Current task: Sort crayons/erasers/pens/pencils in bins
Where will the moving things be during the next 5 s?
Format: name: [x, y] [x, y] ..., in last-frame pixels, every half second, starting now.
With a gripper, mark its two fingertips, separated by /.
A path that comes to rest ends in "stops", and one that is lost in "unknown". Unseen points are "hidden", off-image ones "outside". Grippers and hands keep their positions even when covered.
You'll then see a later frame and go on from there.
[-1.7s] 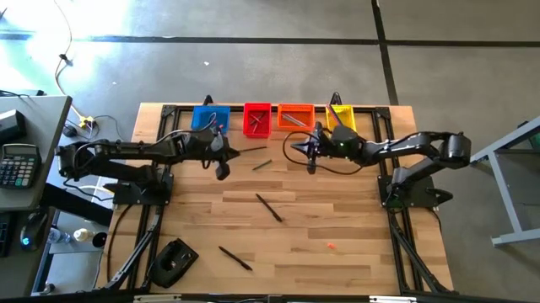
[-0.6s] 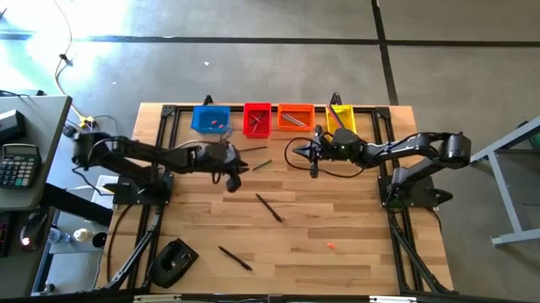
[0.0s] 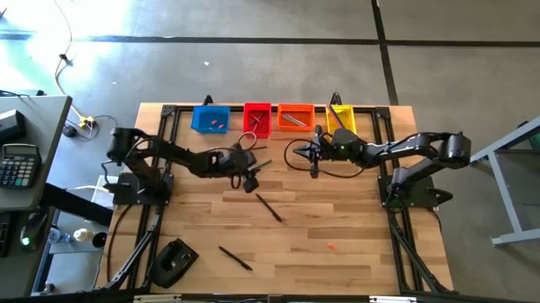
green crayon: [262, 165] [262, 165] [262, 167] [260, 151] [259, 130] [259, 117] stops
robot's left gripper: [257, 163]/[260, 169] [256, 168]/[258, 173] [255, 171]/[256, 172] [254, 160]/[255, 161] [252, 127]/[253, 127] [254, 121]/[254, 121] [252, 120]/[254, 123] [258, 130]/[258, 130] [251, 144]/[251, 144] [247, 137]/[247, 137] [241, 129]/[241, 129]
robot's right gripper: [293, 151]/[293, 151] [293, 151]/[293, 151] [293, 152]/[293, 152] [293, 152]/[293, 152] [293, 151]/[293, 151] [293, 151]/[293, 151] [293, 152]/[293, 152] [293, 152]/[293, 152] [290, 155]/[290, 155] [281, 178]/[281, 178] [264, 198]/[266, 195]

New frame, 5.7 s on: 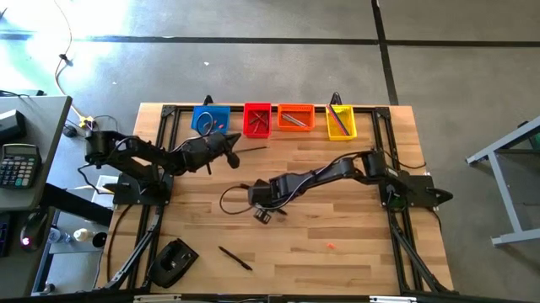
black pen: [272, 206] [278, 175] [284, 143] [289, 118] [292, 116] stops
robot's left gripper: [241, 134]/[241, 134] [243, 138]/[243, 138] [247, 147]/[247, 147] [248, 147]/[248, 147] [248, 144]/[248, 144] [250, 150]/[250, 150] [248, 146]/[248, 146] [248, 148]/[248, 148] [250, 153]/[250, 153] [254, 166]/[254, 167] [247, 192]/[247, 192]
robot's right gripper: [270, 204]/[271, 202] [282, 185]/[282, 185] [288, 141]/[289, 141] [284, 118]/[284, 117] [290, 110]/[290, 110] [291, 114]/[291, 113] [292, 114]/[294, 111] [287, 103]/[287, 103] [286, 120]/[286, 120] [309, 137]/[309, 137] [316, 139]/[316, 139]

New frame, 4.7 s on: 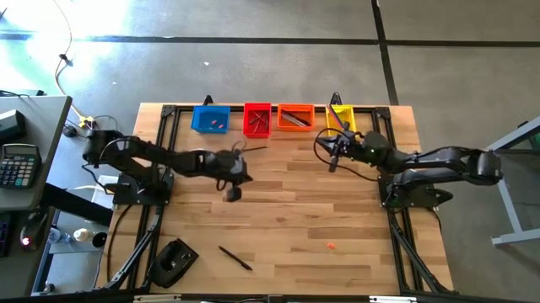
black pen: [235, 258] [235, 258] [235, 258] [235, 258] [237, 254] [239, 243] [250, 216] [264, 179] [270, 156] [273, 149] [273, 149]
robot's left gripper: [253, 179]/[253, 179] [241, 200]/[241, 200] [222, 235]/[221, 238] [223, 243]/[221, 249] [225, 245]/[223, 247] [226, 241]/[225, 242] [235, 216]/[235, 217] [255, 188]/[255, 189] [262, 168]/[262, 169] [266, 163]/[266, 163] [266, 163]/[266, 163]
robot's right gripper: [315, 140]/[315, 140] [316, 139]/[316, 139] [316, 140]/[316, 140] [316, 140]/[316, 140] [316, 140]/[316, 140] [316, 140]/[316, 140] [316, 140]/[316, 140] [316, 140]/[316, 140] [312, 142]/[312, 142] [285, 149]/[288, 143] [268, 147]/[271, 140]

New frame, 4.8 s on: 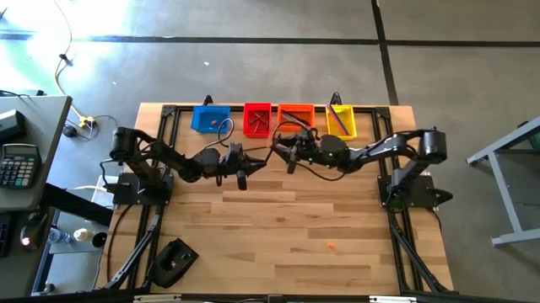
black pen: [273, 149] [273, 148] [274, 136] [285, 124] [293, 116] stops
robot's right gripper: [272, 147]/[274, 140] [268, 146]/[270, 143] [271, 138]/[272, 137] [278, 117]/[279, 116] [295, 115]/[295, 114] [295, 117]/[296, 114] [292, 111]/[292, 110] [297, 135]/[297, 135] [304, 172]/[304, 172] [321, 213]/[322, 210] [332, 247]/[334, 242]

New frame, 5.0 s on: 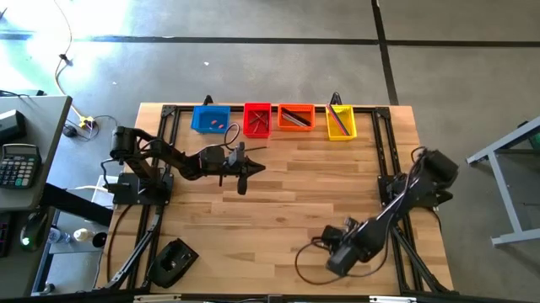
small orange eraser: hidden hidden hidden hidden hidden [285, 178] [285, 171] [285, 163] stops
robot's left gripper: [266, 168]/[266, 168] [266, 168]/[266, 168] [266, 168]/[266, 168] [266, 168]/[266, 169] [265, 175]/[265, 175] [266, 180]/[266, 180] [271, 165]/[271, 168] [275, 164]/[275, 170] [275, 172]/[275, 178] [277, 172]/[278, 178] [282, 172]/[282, 179]
robot's right gripper: [332, 247]/[334, 242] [333, 252]/[337, 245] [331, 250]/[335, 244] [331, 247]/[332, 246] [314, 227]/[315, 225] [286, 183]/[286, 182] [284, 165]/[284, 163] [285, 160]/[285, 158] [286, 163]/[285, 162] [285, 168]/[285, 167] [285, 168]/[285, 167]

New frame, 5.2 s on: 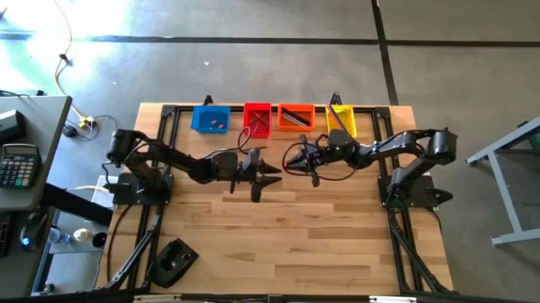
robot's left gripper: [282, 172]/[282, 178] [281, 163]/[283, 173] [283, 162]/[285, 170] [285, 164]/[286, 171] [285, 168]/[285, 170] [285, 166]/[285, 166] [280, 162]/[280, 162] [268, 151]/[268, 151] [243, 123]/[243, 123] [225, 114]/[225, 114] [224, 116]/[225, 116]

